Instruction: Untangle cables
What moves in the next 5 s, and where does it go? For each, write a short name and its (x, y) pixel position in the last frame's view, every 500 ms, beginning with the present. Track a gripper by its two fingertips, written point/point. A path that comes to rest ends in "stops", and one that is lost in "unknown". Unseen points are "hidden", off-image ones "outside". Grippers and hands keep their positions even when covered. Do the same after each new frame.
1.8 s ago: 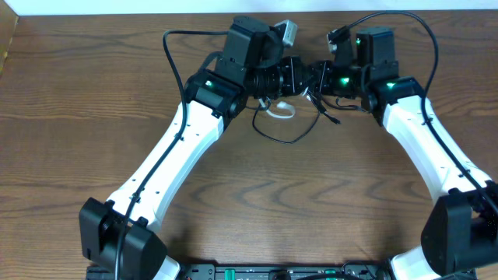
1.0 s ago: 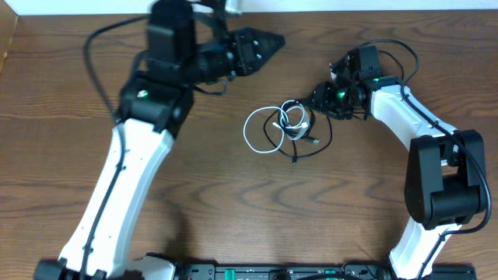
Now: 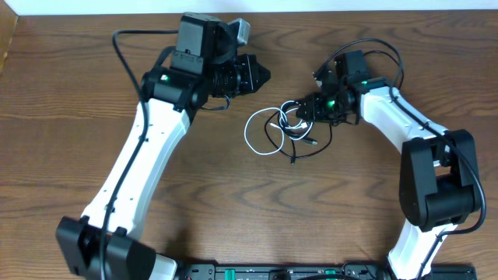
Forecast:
white cable: (279, 127) (288, 110) (298, 94) (303, 89) (305, 93) stops
short black cable: (293, 129) (298, 123) (303, 116) (305, 114) (304, 115) (303, 115) (303, 115) (304, 115) (307, 116) (310, 118) (303, 113)
long black cable: (305, 134) (313, 120) (321, 105) (325, 101) (326, 104) (327, 104) (327, 104) (328, 104) (328, 104) (324, 102) (327, 94)
robot's left gripper: (269, 75)/(270, 75) (268, 85)/(270, 85) (270, 86)/(271, 86) (283, 90)/(284, 91) (297, 96)/(306, 95) (299, 93)/(308, 90) (301, 88)/(310, 85) (310, 86)/(319, 83) (313, 87)/(319, 85) (311, 82)/(312, 82) (302, 76)/(303, 76)
robot's right gripper: (297, 115)/(309, 116) (302, 121)/(302, 121) (302, 93)/(302, 93) (315, 80)/(315, 80) (316, 81)/(316, 81) (320, 80)/(320, 80) (323, 80)/(323, 80) (322, 80)/(322, 80) (322, 80)/(322, 80) (329, 86)/(329, 86) (336, 100)/(336, 100)

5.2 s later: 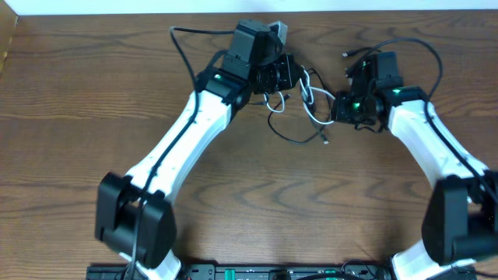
white cable: (303, 96) (297, 116) (294, 126) (295, 126) (295, 127) (294, 129) (294, 131) (294, 131) (294, 131) (305, 114) (318, 98)
short black cable: (300, 110) (289, 121) (284, 127) (284, 127) (284, 127) (284, 127) (284, 127) (284, 127) (284, 127) (303, 120) (325, 119)
long black cable: (328, 90) (319, 88) (313, 86) (313, 86) (313, 86) (313, 86) (313, 86) (313, 86) (313, 86) (324, 74) (338, 64)
robot's left gripper: (302, 70)/(303, 70) (296, 54)/(298, 54) (282, 65)/(283, 65) (270, 80)/(271, 80) (248, 75)/(249, 75) (240, 77)/(241, 77) (239, 79)/(241, 79) (239, 81)/(241, 80) (239, 82)/(241, 81) (241, 83)/(242, 83) (249, 86)/(251, 86)
robot's right gripper: (332, 112)/(332, 112) (329, 118)/(329, 118) (325, 119)/(327, 119) (319, 95)/(334, 95) (292, 113)/(307, 107) (282, 121)/(288, 116) (288, 110)/(288, 110) (321, 114)/(330, 114) (316, 119)/(330, 120) (323, 111)/(323, 111) (338, 59)/(338, 59)

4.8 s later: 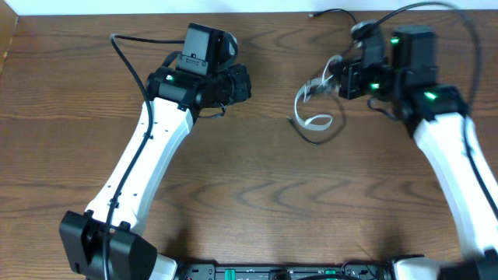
white cable: (316, 97) (322, 98) (324, 97) (318, 99) (321, 98) (326, 98) (328, 100) (331, 104) (336, 83) (293, 92) (296, 86)
short black cable: (322, 114) (328, 126) (328, 128) (327, 129) (329, 129) (333, 130) (337, 130) (341, 127) (342, 113) (327, 107) (323, 102)
long black cable: (335, 62) (342, 67) (341, 67) (339, 68) (341, 68) (343, 67) (344, 66) (345, 66) (343, 61) (333, 65) (329, 65)
robot's left gripper: (248, 86)/(250, 86) (261, 82)/(269, 82) (299, 92)/(314, 98) (322, 88)/(334, 95) (321, 91)/(331, 103) (323, 91)/(332, 102) (329, 82)/(339, 95) (334, 88)/(335, 89) (313, 79)/(314, 80) (294, 77)/(295, 77) (296, 73)/(298, 73)
robot's right gripper: (331, 66)/(331, 66) (339, 65)/(339, 65) (338, 67)/(338, 67) (338, 70)/(338, 70) (338, 70)/(338, 70) (338, 70)/(338, 70) (338, 69)/(338, 69) (343, 66)/(343, 66) (376, 54)/(376, 54) (434, 58)/(434, 58) (364, 66)/(377, 67)

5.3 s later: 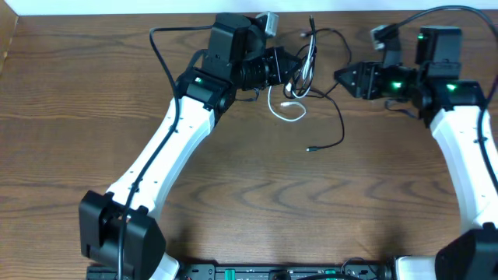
white cable: (297, 82) (297, 87) (293, 91) (293, 97) (308, 103) (325, 106) (323, 107) (308, 111) (293, 115) (284, 118) (283, 121)
short black cable: (317, 98) (306, 79) (300, 74) (288, 90) (289, 96) (300, 93) (297, 96) (290, 97) (284, 99) (282, 99) (285, 96)
long black cable: (321, 66) (320, 90) (318, 99) (316, 98) (322, 97) (332, 94) (332, 95) (329, 98) stops
robot's left gripper: (300, 62)/(301, 62) (301, 64)/(302, 63) (302, 65)/(303, 64) (287, 76)/(288, 75) (264, 84)/(265, 83) (261, 89)/(263, 89) (252, 99)/(253, 99) (250, 100)/(251, 100) (273, 91)/(274, 91) (283, 72)/(285, 73) (282, 73)/(284, 73)
robot's right gripper: (334, 75)/(346, 74) (310, 84)/(321, 78) (295, 76)/(305, 70) (311, 71)/(311, 71) (321, 77)/(321, 77) (362, 72)/(362, 72) (369, 61)/(369, 61) (364, 73)/(364, 74) (309, 93)/(321, 91) stops

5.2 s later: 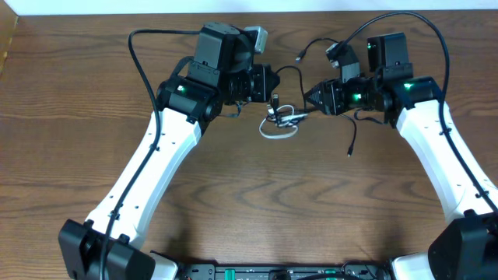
white cable: (283, 122) (281, 123) (281, 116) (281, 112) (284, 109) (310, 102) (332, 128) (311, 125) (292, 116) (283, 112) (282, 111)
short black cable: (286, 95) (286, 96) (286, 84) (284, 84) (286, 76) (284, 77) (274, 99) (272, 88) (268, 79) (265, 75) (263, 76)
long black cable: (327, 100) (325, 101) (319, 101) (311, 107) (312, 107) (330, 97) (345, 124) (335, 125) (321, 120) (315, 118) (313, 118)
robot's left gripper: (276, 80)/(278, 80) (277, 77)/(278, 77) (286, 63)/(287, 63) (284, 63)/(285, 63) (287, 53)/(288, 53) (260, 73)/(262, 73) (245, 75)/(246, 75) (263, 51)/(264, 51) (259, 43)/(260, 43) (258, 45)/(260, 45) (258, 49)/(259, 49)
robot's right gripper: (306, 97)/(318, 93) (302, 106)/(314, 102) (301, 91)/(316, 85) (296, 82)/(310, 76) (299, 76)/(299, 76) (343, 54)/(343, 54) (407, 65)/(407, 65) (354, 77)/(361, 78) (304, 103)/(315, 98) (276, 115)/(285, 108) (273, 116)/(279, 111)

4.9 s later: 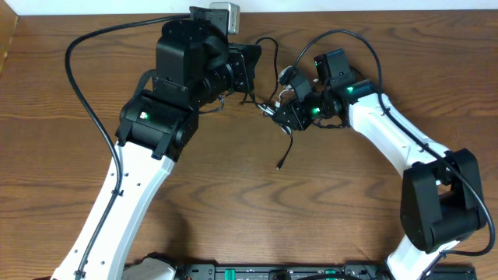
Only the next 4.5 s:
white cable: (282, 111) (282, 111) (295, 106) (325, 100) (327, 105) (329, 109) stops
short black cable: (263, 76) (263, 75) (262, 77) (257, 76) (209, 69) (161, 61) (177, 75) (235, 102) (272, 123) (275, 135)
long black cable: (314, 118) (313, 118) (325, 116) (341, 114) (344, 118) (347, 121) stops
robot's left gripper: (258, 48)/(260, 49) (258, 51)/(259, 51) (247, 66)/(248, 66) (222, 59)/(223, 59) (124, 28)/(126, 28) (96, 23)/(98, 22) (158, 36)/(160, 36) (242, 77)/(243, 78) (257, 96)/(258, 96) (270, 105)/(272, 106)
robot's right gripper: (273, 117)/(279, 112) (272, 113)/(275, 111) (284, 103)/(284, 103) (338, 89)/(338, 89) (339, 106)/(339, 106) (347, 107)/(347, 107) (326, 105)/(343, 105) (325, 79)/(350, 66) (290, 110)/(299, 83) (276, 110)/(283, 90)

